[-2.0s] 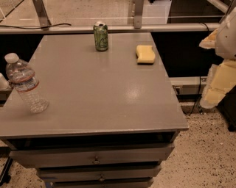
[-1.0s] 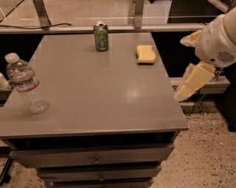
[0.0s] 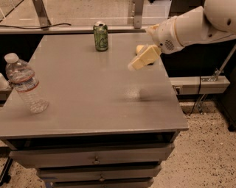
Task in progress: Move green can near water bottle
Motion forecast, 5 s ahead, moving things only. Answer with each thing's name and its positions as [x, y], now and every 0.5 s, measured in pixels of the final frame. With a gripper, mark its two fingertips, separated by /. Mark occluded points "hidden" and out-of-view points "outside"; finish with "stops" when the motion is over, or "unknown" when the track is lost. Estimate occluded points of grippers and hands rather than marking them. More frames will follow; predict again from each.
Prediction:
green soda can: [101, 36] [101, 36] [101, 36] [101, 36] [101, 36] [101, 36] [101, 36] [101, 36] [101, 36] [96, 39] [89, 44]
robot gripper with yellow fingers: [130, 68]/[146, 30] [129, 66]/[145, 29] [125, 59]/[143, 25] [119, 53]/[138, 21] [115, 48]/[134, 21] [105, 46]/[125, 22] [96, 46]/[117, 25] [91, 42]/[106, 27] [92, 38]/[97, 29] [86, 42]/[92, 32] [79, 48]/[84, 37]

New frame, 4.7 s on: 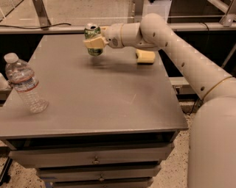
green soda can: [94, 40] [86, 46] [79, 53] [76, 57] [71, 62] [66, 68] [63, 74] [60, 78] [59, 81] stops
robot gripper with yellow fingers: [84, 43]/[90, 33] [76, 50]/[82, 39] [68, 58]/[74, 45] [65, 62]/[71, 49] [60, 68]/[66, 53] [55, 74]/[61, 59] [51, 79]/[58, 64] [48, 84]/[55, 68] [48, 87]/[54, 71] [49, 89]/[54, 72] [49, 89]/[54, 73]

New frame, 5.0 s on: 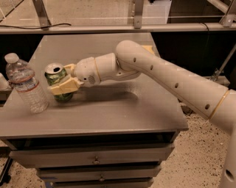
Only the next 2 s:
robot gripper with yellow fingers: [49, 89]/[54, 73] [51, 96]/[58, 68] [54, 102]/[61, 67] [61, 102]/[66, 62] [73, 89]/[80, 43]

